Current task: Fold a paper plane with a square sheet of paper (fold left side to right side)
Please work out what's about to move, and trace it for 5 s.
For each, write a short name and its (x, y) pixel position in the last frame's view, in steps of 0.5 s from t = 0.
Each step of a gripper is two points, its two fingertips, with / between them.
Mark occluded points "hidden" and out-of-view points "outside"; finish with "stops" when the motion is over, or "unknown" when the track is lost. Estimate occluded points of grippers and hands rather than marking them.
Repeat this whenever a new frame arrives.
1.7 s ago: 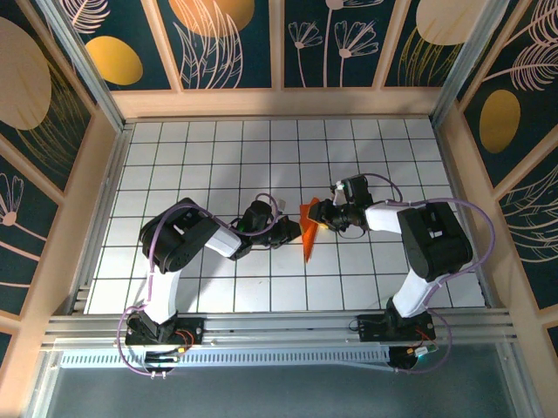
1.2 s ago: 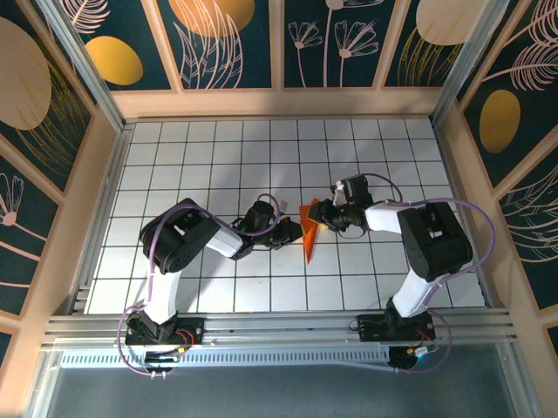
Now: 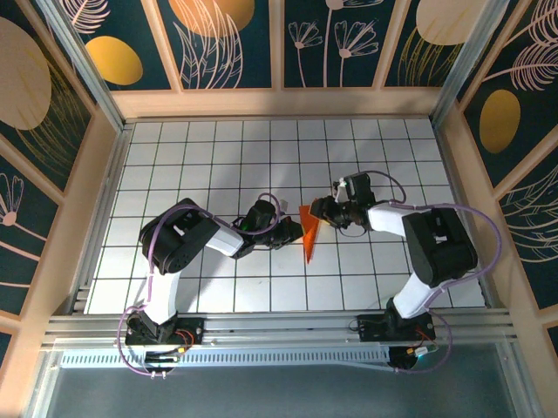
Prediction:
robot's left gripper: (304, 234)/(304, 234) (304, 233)/(304, 233) (304, 233)/(304, 233) (304, 233)/(304, 233) (305, 233)/(305, 233) (300, 230)/(302, 229) (307, 229)/(307, 229) (310, 240)/(310, 240) (309, 245)/(309, 245) stops
robot's right gripper: (310, 212)/(318, 217) (313, 214)/(314, 215) (312, 219)/(313, 219) (314, 220)/(314, 221) (315, 222)/(315, 222) (314, 222)/(315, 222) (314, 222)/(314, 222) (314, 222)/(314, 222) (313, 222)/(313, 222) (313, 222)/(313, 222) (321, 204)/(321, 204)

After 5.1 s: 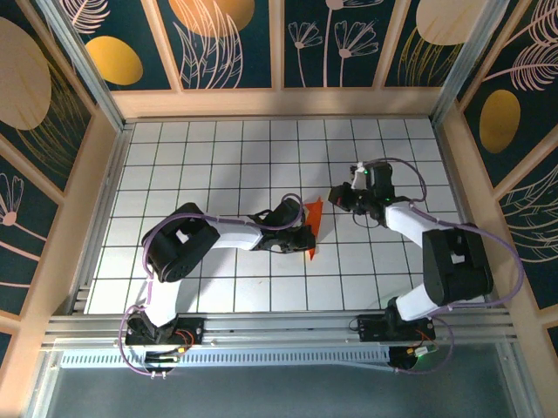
robot's right gripper: (328, 197)/(328, 197) (333, 204)/(333, 204) (314, 220)/(314, 220) (312, 216)/(312, 216) (314, 217)/(314, 217) (317, 210)/(317, 211) (322, 198)/(323, 199) (340, 183)/(341, 183) (318, 221)/(318, 221) (313, 221)/(313, 221) (313, 224)/(313, 224)

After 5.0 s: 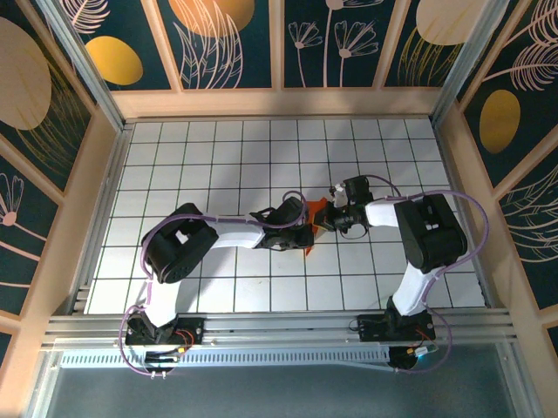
robot's left gripper: (310, 241)/(310, 241) (310, 243)/(310, 243) (314, 246)/(314, 246) (313, 250)/(314, 250) (313, 252)/(313, 252) (313, 252)/(313, 252) (312, 253)/(313, 253) (313, 254)/(314, 253) (313, 247)/(313, 247) stops

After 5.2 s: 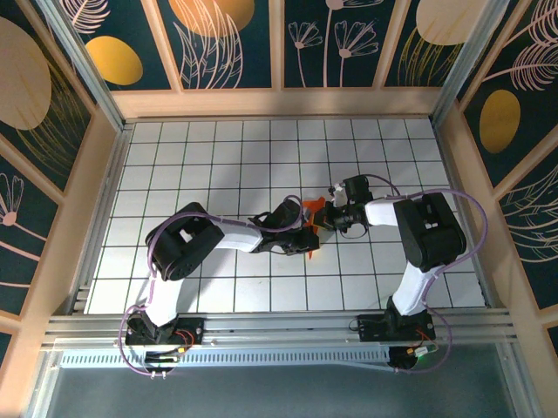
robot's left gripper: (318, 247)/(318, 247) (318, 248)/(319, 248) (317, 253)/(317, 253) (316, 256)/(317, 256) (314, 256)/(314, 256) (315, 241)/(315, 241) (313, 245)/(313, 245) (312, 246)/(312, 246) (311, 241)/(311, 241) (317, 232)/(317, 232) (314, 237)/(314, 237)
robot's right gripper: (312, 224)/(313, 224) (312, 224)/(313, 224) (312, 224)/(313, 224) (312, 224)/(312, 224) (312, 224)/(312, 224) (311, 223)/(311, 224) (309, 222)/(309, 222) (310, 208)/(310, 208) stops

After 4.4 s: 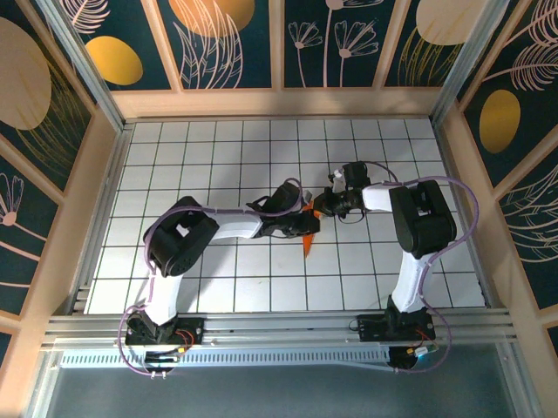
robot's left gripper: (318, 229)/(319, 229) (315, 236)/(315, 236) (314, 242)/(315, 242) (312, 254)/(312, 254) (313, 229)/(313, 229) (313, 233)/(313, 233) (313, 233)/(313, 233) (310, 216)/(316, 216) (262, 215)/(276, 212) (253, 215)/(267, 211) (245, 212)/(262, 208)
robot's right gripper: (313, 209)/(313, 209) (313, 209)/(313, 210) (313, 210)/(313, 210) (313, 210)/(313, 210) (313, 209)/(313, 210) (313, 209)/(313, 209) (316, 203)/(316, 203) (319, 193)/(323, 196) (305, 199)/(320, 201) (304, 218)/(319, 218) (316, 215)/(316, 215)

